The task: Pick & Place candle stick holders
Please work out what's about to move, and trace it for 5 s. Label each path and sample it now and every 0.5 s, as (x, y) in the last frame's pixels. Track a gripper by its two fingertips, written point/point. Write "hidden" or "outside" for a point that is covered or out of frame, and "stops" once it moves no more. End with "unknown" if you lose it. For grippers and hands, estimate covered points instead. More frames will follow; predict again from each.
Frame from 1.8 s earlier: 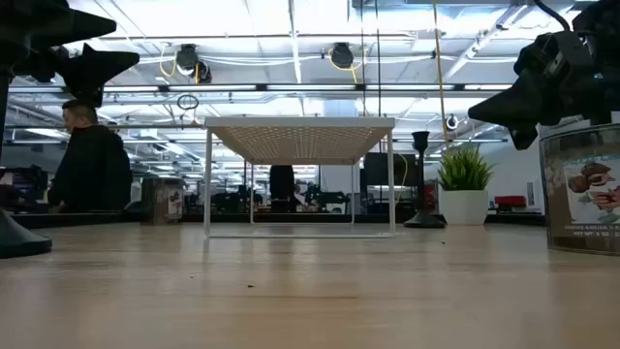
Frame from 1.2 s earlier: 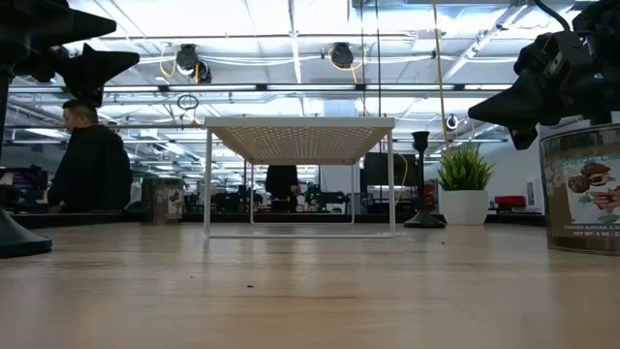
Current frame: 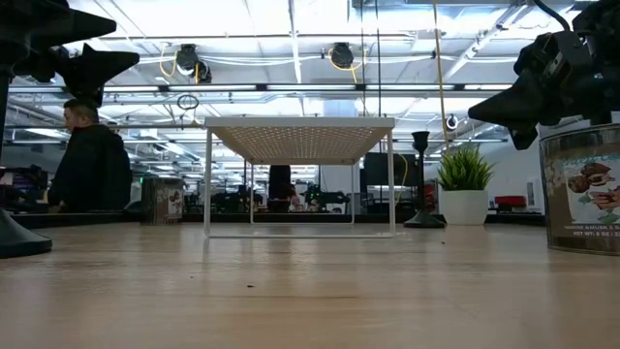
robot's left gripper: (137, 54)/(113, 24) (137, 54)/(113, 24) (142, 47)/(124, 15) (144, 18)/outside (160, 25)/(164, 12) (162, 95)/(176, 90) (190, 129)/(204, 125) (190, 132)/(206, 130) (166, 146)/(193, 144) (163, 162)/(193, 161) (156, 182)/(187, 183)
robot's right gripper: (469, 115)/(469, 116) (468, 116)/(468, 117) (466, 104)/(466, 105) (463, 91)/(463, 92) stops

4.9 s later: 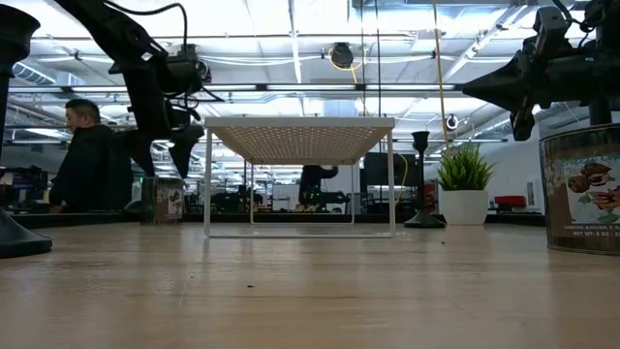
robot's left gripper: (157, 179)/(187, 179) (155, 190)/(186, 192) (145, 185)/(179, 187) (142, 176)/(176, 179) (141, 181)/(175, 184) (142, 196)/(176, 199) (144, 196)/(178, 200) (145, 194)/(179, 199) (145, 195)/(179, 200) (151, 197)/(187, 200) (150, 198)/(185, 201)
robot's right gripper: (463, 91)/(462, 92) (463, 91)/(462, 92) (463, 91)/(462, 92) (463, 91)/(462, 92) (463, 91)/(463, 92) (463, 91)/(463, 92) (463, 91)/(463, 92) (463, 92)/(463, 93) (463, 95)/(463, 96) (463, 104)/(463, 105) (463, 104)/(463, 105)

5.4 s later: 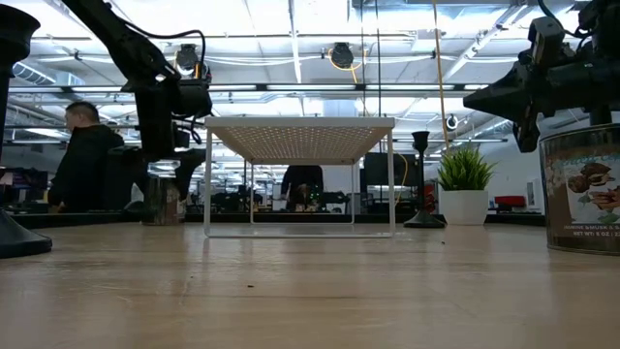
glass jar candle with label: (164, 201) (164, 201) (164, 199) (168, 185) (189, 142) (211, 99) (237, 91) (262, 98) (268, 111) (269, 112) (270, 121)
robot's left gripper: (150, 199)/(184, 201) (151, 199)/(184, 201) (152, 199)/(184, 201) (151, 186)/(184, 185) (165, 143)/(197, 135) (196, 99)/(225, 85) (227, 83)/(254, 65) (253, 97)/(279, 85) (254, 114)/(281, 106) (255, 116)/(283, 108) (261, 124)/(289, 116)

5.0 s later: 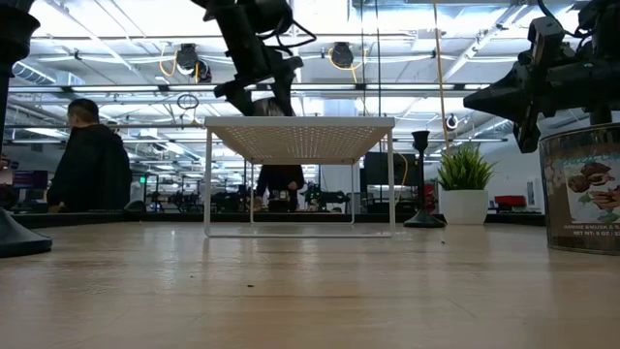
robot's left gripper: (261, 124)/(289, 116) (260, 125)/(287, 117) (261, 124)/(290, 116) (261, 122)/(289, 113) (258, 97)/(285, 84) (252, 50)/(274, 26) (245, 38)/(260, 17) (140, 42)/(159, 23) outside outside outside

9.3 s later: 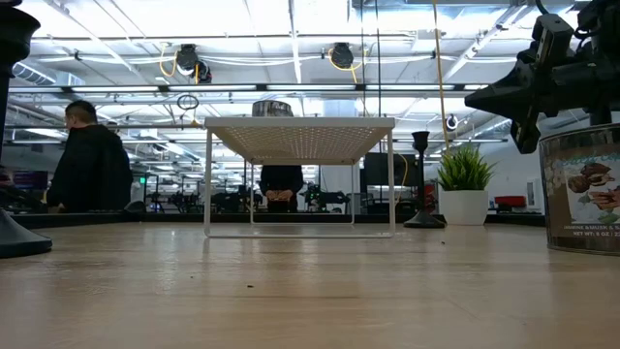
glass jar candle with label: hidden hidden hidden hidden hidden (0, 118) (75, 86) (155, 64) (228, 64) (263, 77) (266, 94)
robot's left gripper: outside outside outside outside outside outside (46, 89)/(94, 73) (142, 65)/(176, 50) (218, 63)/(249, 48) (246, 85)/(276, 72) (247, 100)/(278, 89)
robot's right gripper: (465, 103)/(465, 104) (465, 103)/(465, 104) (465, 103)/(465, 104) (465, 103)/(465, 104) (465, 103)/(465, 104) (465, 103)/(465, 104) (465, 103)/(465, 104) (465, 103)/(465, 104) (466, 111)/(466, 113) (467, 115)/(467, 116) (468, 118)/(468, 119)

